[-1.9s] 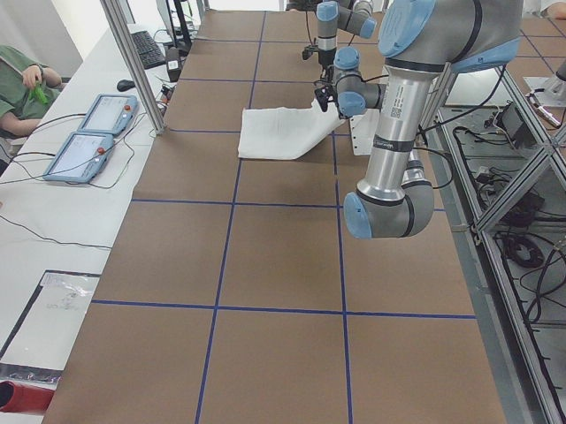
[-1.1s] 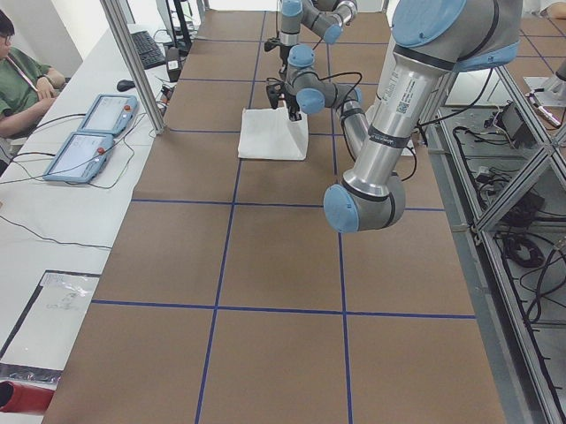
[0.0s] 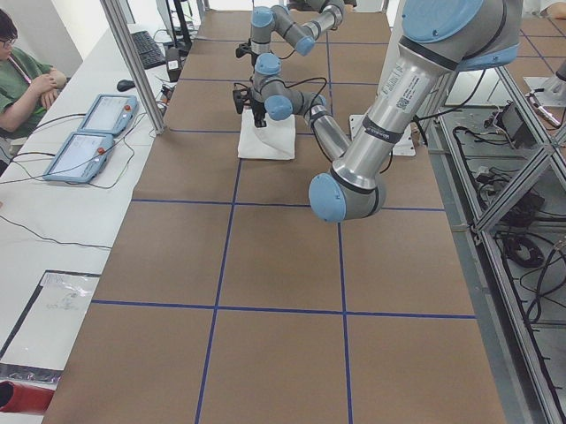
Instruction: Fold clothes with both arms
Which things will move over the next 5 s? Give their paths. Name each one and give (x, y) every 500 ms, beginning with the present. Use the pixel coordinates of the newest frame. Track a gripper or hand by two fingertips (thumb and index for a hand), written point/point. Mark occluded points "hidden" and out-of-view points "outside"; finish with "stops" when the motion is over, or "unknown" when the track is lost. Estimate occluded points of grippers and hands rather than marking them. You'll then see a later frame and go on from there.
human hand on the right: (50, 91)/(45, 105) (50, 92)/(45, 106) (50, 93)/(45, 106) (50, 94)/(46, 106) (50, 81)/(48, 89) (50, 76)/(49, 83) (50, 76)/(49, 83) (51, 76)/(49, 83) (51, 76)/(49, 83) (51, 87)/(47, 99) (50, 91)/(46, 105)
robot's left gripper: (255, 128)/(255, 128) (252, 129)/(252, 129) (252, 135)/(250, 127) (249, 143)/(244, 125) (244, 158)/(241, 139) (238, 166)/(237, 146) (238, 165)/(237, 145) (241, 160)/(240, 140) stops
robot's right gripper: (259, 94)/(260, 93) (256, 94)/(257, 93) (251, 94)/(257, 89) (251, 97)/(261, 88) (263, 114)/(271, 104) (257, 126)/(265, 114) (248, 128)/(255, 116) (231, 126)/(237, 115) (223, 119)/(228, 108) (237, 116)/(242, 103) (255, 120)/(260, 107)

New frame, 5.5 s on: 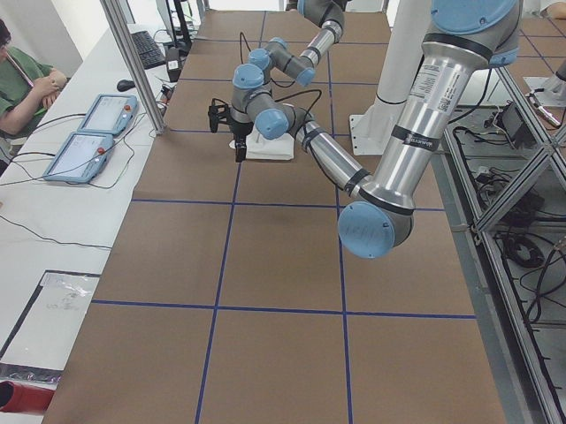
human hand on the left: (53, 79)/(58, 86) (54, 81)/(58, 87) (54, 82)/(59, 87) (54, 82)/(59, 87) (54, 82)/(59, 87) (53, 81)/(59, 87) (44, 77)/(50, 85) (35, 74)/(41, 83) (32, 74)/(38, 83) (35, 76)/(40, 85) (53, 88)/(57, 92)
human hand on the right: (50, 92)/(46, 106) (51, 84)/(47, 94) (51, 76)/(49, 83) (51, 76)/(49, 83) (51, 76)/(49, 83) (51, 76)/(48, 83) (47, 81)/(44, 90) (42, 86)/(41, 96) (37, 71)/(36, 78) (32, 44)/(30, 42) (30, 27)/(27, 20)
robot's left gripper: (238, 161)/(237, 141) (239, 161)/(237, 141) (239, 162)/(237, 142) (238, 162)/(237, 142) (237, 161)/(236, 141) (229, 169)/(231, 148) (214, 202)/(224, 180) (201, 260)/(219, 237) (211, 295)/(226, 266) (208, 322)/(224, 292) (218, 324)/(231, 292)
robot's right gripper: (265, 128)/(269, 114) (264, 132)/(268, 119) (254, 130)/(257, 117) (240, 130)/(243, 117) (231, 123)/(233, 111) (225, 93)/(226, 81) (234, 44)/(233, 34) (262, 16)/(259, 8) (276, 11)/(273, 3) (280, 11)/(281, 3) (281, 12)/(283, 4)

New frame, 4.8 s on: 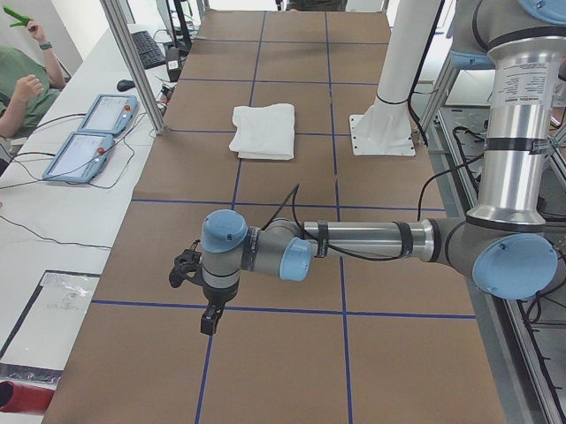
human hand on the left: (36, 78)/(42, 87) (58, 92)/(62, 95) outside outside outside outside outside outside outside outside outside
robot's left gripper: (213, 330)/(227, 298) (224, 317)/(235, 285) (227, 319)/(237, 287) stops

